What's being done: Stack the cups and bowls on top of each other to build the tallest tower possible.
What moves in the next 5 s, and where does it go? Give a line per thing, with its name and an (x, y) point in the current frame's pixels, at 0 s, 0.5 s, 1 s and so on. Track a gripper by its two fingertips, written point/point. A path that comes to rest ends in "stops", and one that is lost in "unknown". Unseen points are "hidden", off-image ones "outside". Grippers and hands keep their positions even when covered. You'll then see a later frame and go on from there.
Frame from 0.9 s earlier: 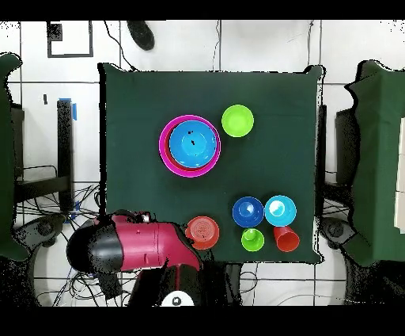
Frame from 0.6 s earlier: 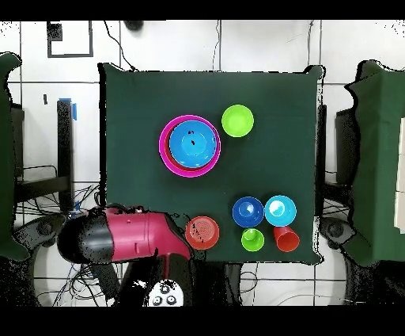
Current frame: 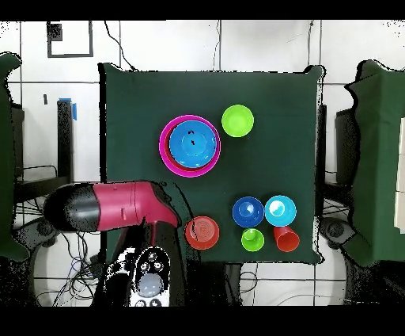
gripper: (118, 193)/(132, 193) (120, 182)/(134, 182) (139, 170)/(153, 172) (154, 157)/(167, 159) (147, 159)/(160, 161) (147, 157)/(159, 159) (161, 157)/(173, 161) (171, 162)/(183, 167) (180, 167)/(192, 171) (192, 174)/(205, 175) (207, 163)/(220, 165)

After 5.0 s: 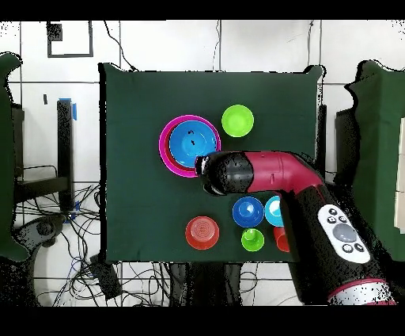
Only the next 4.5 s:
gripper: (207, 163)/(220, 165) (211, 162)/(223, 163) (208, 159)/(220, 161) (212, 161)/(224, 163) (222, 142)/(233, 145) (230, 122)/(241, 125) (230, 105)/(241, 107) (216, 97)/(228, 97) (206, 98)/(217, 96) (206, 99)/(217, 98)

